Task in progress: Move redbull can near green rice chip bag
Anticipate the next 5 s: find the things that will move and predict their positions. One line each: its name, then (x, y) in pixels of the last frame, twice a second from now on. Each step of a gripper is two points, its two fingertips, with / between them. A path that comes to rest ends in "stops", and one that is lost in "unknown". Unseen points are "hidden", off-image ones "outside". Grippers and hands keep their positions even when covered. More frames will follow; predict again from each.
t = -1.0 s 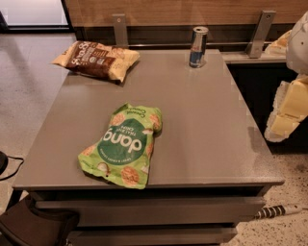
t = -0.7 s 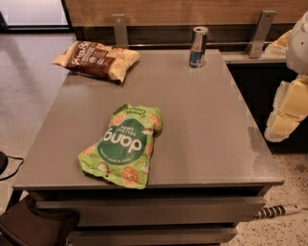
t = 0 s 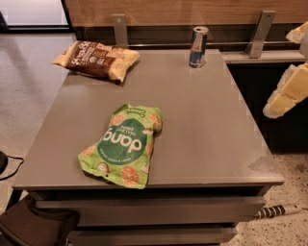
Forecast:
robot gripper: (267, 113)/(288, 37) (252, 92)/(294, 27) (230, 61)/(281, 3) (219, 45)/(272, 0) (216, 44)/(265, 0) (207, 46)/(252, 10) (199, 48)/(240, 20) (192, 50)/(228, 28) (187, 53)/(219, 33) (184, 47)/(203, 34) (186, 46)/(200, 36)

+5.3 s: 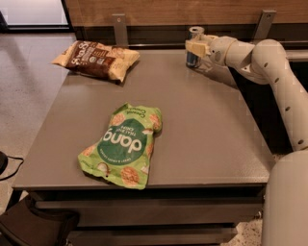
Red Bull can: (194, 47) (197, 45) (206, 39) (210, 56) (213, 73) (213, 97) (213, 113) (218, 114) (218, 113) (214, 116) (211, 117)
robot gripper: (187, 45)/(197, 37) (189, 42)/(200, 34) (197, 37)/(210, 28) (200, 55)/(215, 44) (202, 74)/(220, 60) (202, 99)/(221, 82) (202, 115)/(222, 98) (206, 115)/(226, 98) (206, 114)/(226, 97) (201, 117)/(223, 99) (197, 119)/(220, 101)

